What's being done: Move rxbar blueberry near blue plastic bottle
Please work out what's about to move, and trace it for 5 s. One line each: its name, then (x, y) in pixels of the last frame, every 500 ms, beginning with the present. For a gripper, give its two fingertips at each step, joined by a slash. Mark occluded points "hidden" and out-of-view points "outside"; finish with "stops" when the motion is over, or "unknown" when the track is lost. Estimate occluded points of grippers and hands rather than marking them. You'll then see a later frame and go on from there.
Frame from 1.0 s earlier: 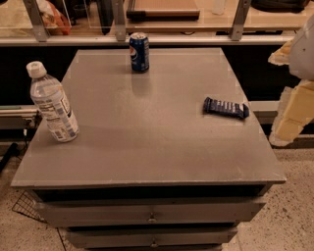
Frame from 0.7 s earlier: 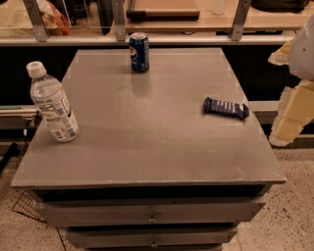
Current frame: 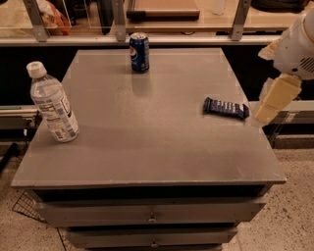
dark blue rxbar snack bar: (226, 108) (226, 108) (226, 108) (226, 108) (226, 108) (226, 108) (227, 107) (224, 101) (214, 87) (210, 90) (186, 103)
robot gripper: (256, 124)/(260, 54) (238, 112)/(252, 58) (224, 110)/(242, 70) (221, 114)/(238, 74) (222, 118)/(238, 76) (220, 116)/(229, 91) (220, 113)/(225, 98) (217, 106)/(221, 94) (207, 93)/(211, 79) (203, 96)/(207, 82) (179, 109)/(182, 94)

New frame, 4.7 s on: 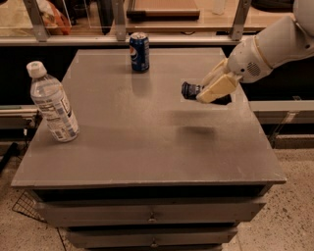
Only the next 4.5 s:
dark blue rxbar snack bar: (207, 94) (175, 108) (147, 116) (127, 121) (116, 124) (106, 126) (101, 125) (100, 126) (102, 131) (102, 131)
robot gripper: (200, 100)/(203, 85) (169, 114)/(171, 98) (141, 123)/(143, 106) (120, 128)/(122, 110) (110, 131)/(112, 113) (99, 133)/(102, 115) (94, 133)/(97, 115) (93, 135)/(99, 109) (98, 146)/(109, 93) (113, 141)/(123, 83)

